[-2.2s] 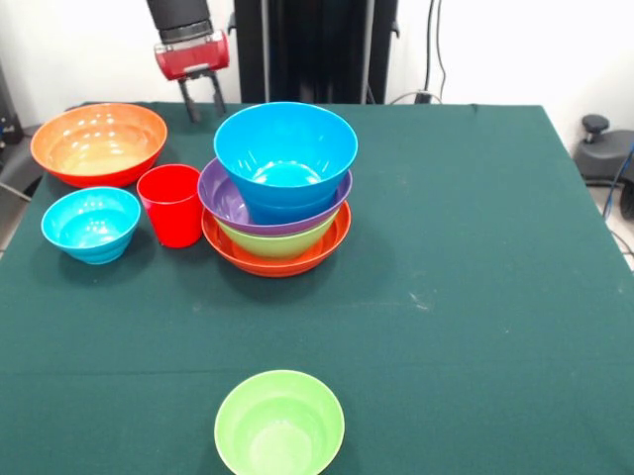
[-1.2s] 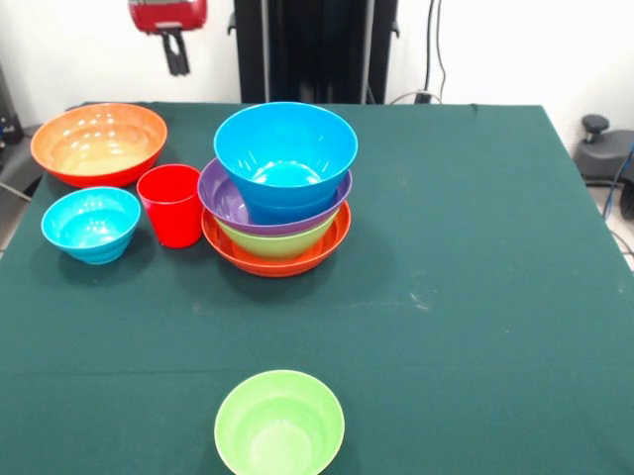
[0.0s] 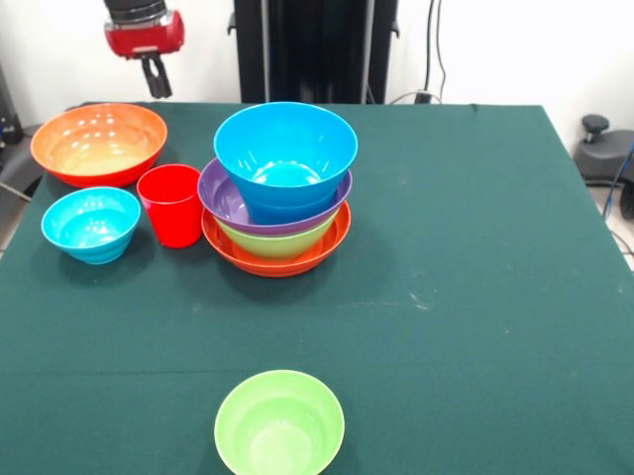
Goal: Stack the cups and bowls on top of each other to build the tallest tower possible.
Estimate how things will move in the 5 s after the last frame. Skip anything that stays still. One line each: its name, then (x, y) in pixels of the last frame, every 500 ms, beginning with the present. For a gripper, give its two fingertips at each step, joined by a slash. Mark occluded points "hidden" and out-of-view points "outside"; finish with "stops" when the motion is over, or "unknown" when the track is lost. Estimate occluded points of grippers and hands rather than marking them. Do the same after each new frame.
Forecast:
shallow orange bowl: (99, 144) (95, 153) (91, 161) (84, 161) (79, 160) (83, 162) (83, 162) (83, 162) (83, 162) (86, 160) (89, 156)
small light blue bowl: (91, 226) (91, 226) (90, 234) stops
robot gripper: (157, 97)/(167, 96) (134, 116)/(169, 111) (126, 125)/(166, 122) (116, 120)/(155, 118) (92, 102)/(132, 99) (91, 95)/(131, 93) (100, 98)/(140, 96) (111, 115)/(151, 111) (123, 143)/(163, 137) (136, 170)/(171, 162) (145, 181)/(170, 173)

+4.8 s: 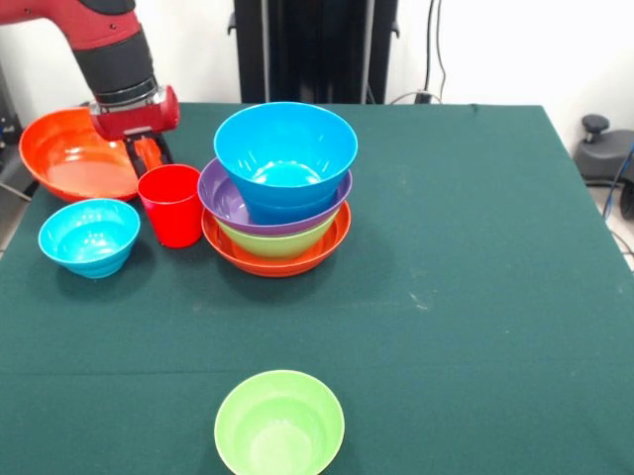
shallow orange bowl: (90, 155) (88, 158) (82, 164) (80, 144) (95, 103) (92, 54) (73, 27) (54, 9) (76, 2) (146, 30) (188, 67)
robot gripper: (146, 181)/(171, 173) (144, 179)/(169, 171) (141, 166)/(161, 164) (131, 120)/(146, 117) (137, 77)/(152, 76) (132, 33)/(148, 33) (119, 6)/(134, 6) outside outside (219, 6)/(238, 10) (242, 32)/(261, 33)

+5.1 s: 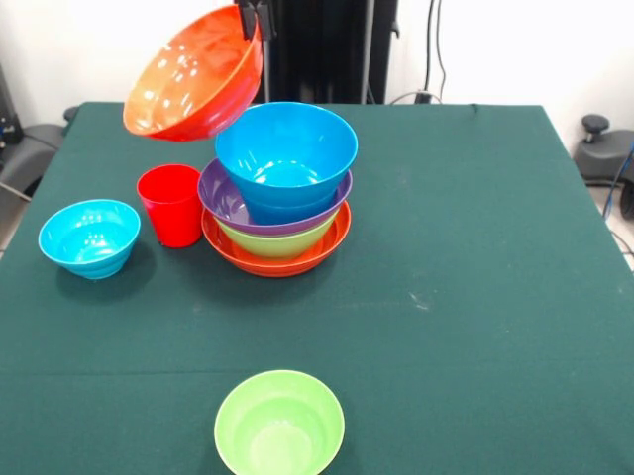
shallow orange bowl: (193, 73) (176, 63) (190, 54) (223, 52) (224, 53) (232, 69) (251, 97) (271, 121) stops
robot gripper: (249, 40)/(267, 40) (233, 31)/(253, 33) (248, 22)/(267, 25) (281, 23)/(300, 25) (281, 27)/(300, 29) (290, 47)/(310, 50) (309, 82)/(335, 82) (299, 103)/(349, 103) (276, 100)/(326, 101) (242, 60)/(289, 63) outside

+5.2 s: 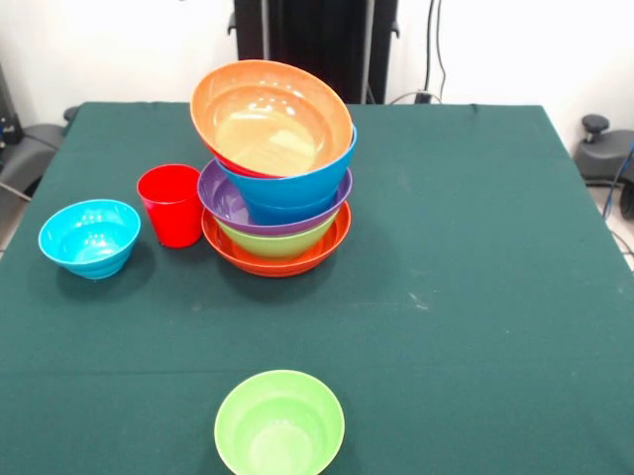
small light blue bowl: (90, 238) (90, 238) (90, 238) (90, 238) (90, 238) (90, 238) (90, 238) (90, 238) (90, 246) (90, 254) (94, 251)
robot gripper: outside (112, 27)/(150, 30) (133, 69)/(172, 67) (168, 100)/(206, 92) (168, 106)/(207, 99) (144, 112)/(184, 108) (105, 148)/(144, 146) (78, 187)/(118, 185) (90, 204)/(134, 202) (95, 209)/(144, 208) (74, 200)/(124, 200)

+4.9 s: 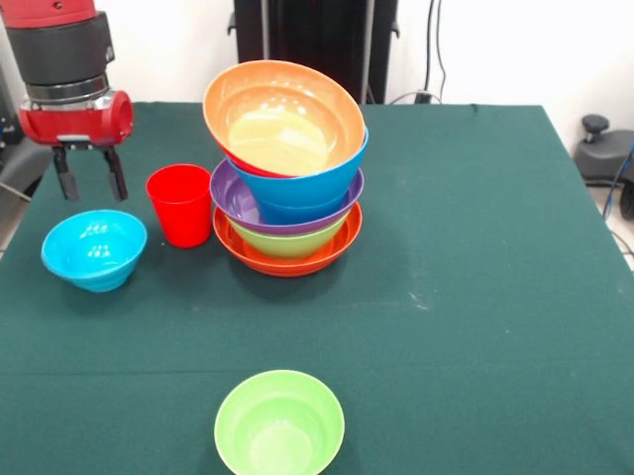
red cup: (181, 205) (181, 205) (181, 205) (181, 205) (181, 205) (181, 205) (182, 205) (183, 205) (181, 205) (175, 210) (174, 190)
robot gripper: (72, 199)/(122, 199) (81, 203)/(131, 202) (87, 195)/(137, 194) (82, 166)/(133, 165) (93, 165)/(143, 164) (111, 173)/(162, 172) (129, 187)/(179, 185) (147, 214)/(194, 210) (149, 227)/(189, 223) (147, 225)/(165, 221) (141, 206)/(157, 203)

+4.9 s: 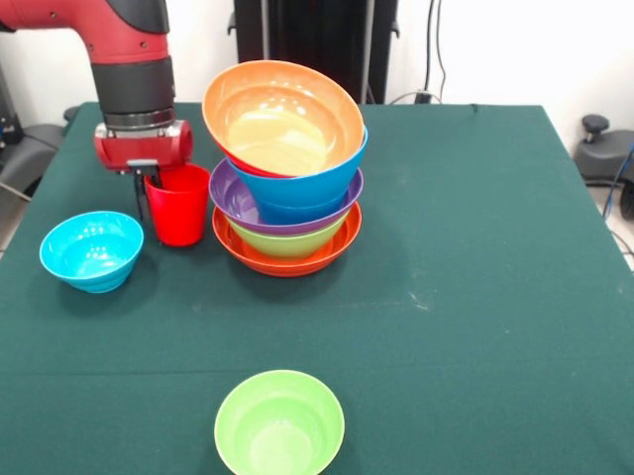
red cup: (177, 204) (160, 137) (145, 76) (151, 35) (218, 24) (285, 48) (313, 137) (320, 135) stops
robot gripper: (144, 220)/(160, 217) (128, 153)/(145, 149) (112, 92)/(130, 88) (115, 52)/(132, 48) (175, 41)/(193, 39) (235, 51)/(260, 51) (243, 67)/(297, 68) (215, 71)/(269, 72) (155, 77)/(207, 80) (103, 115)/(149, 118) (81, 153)/(125, 156)

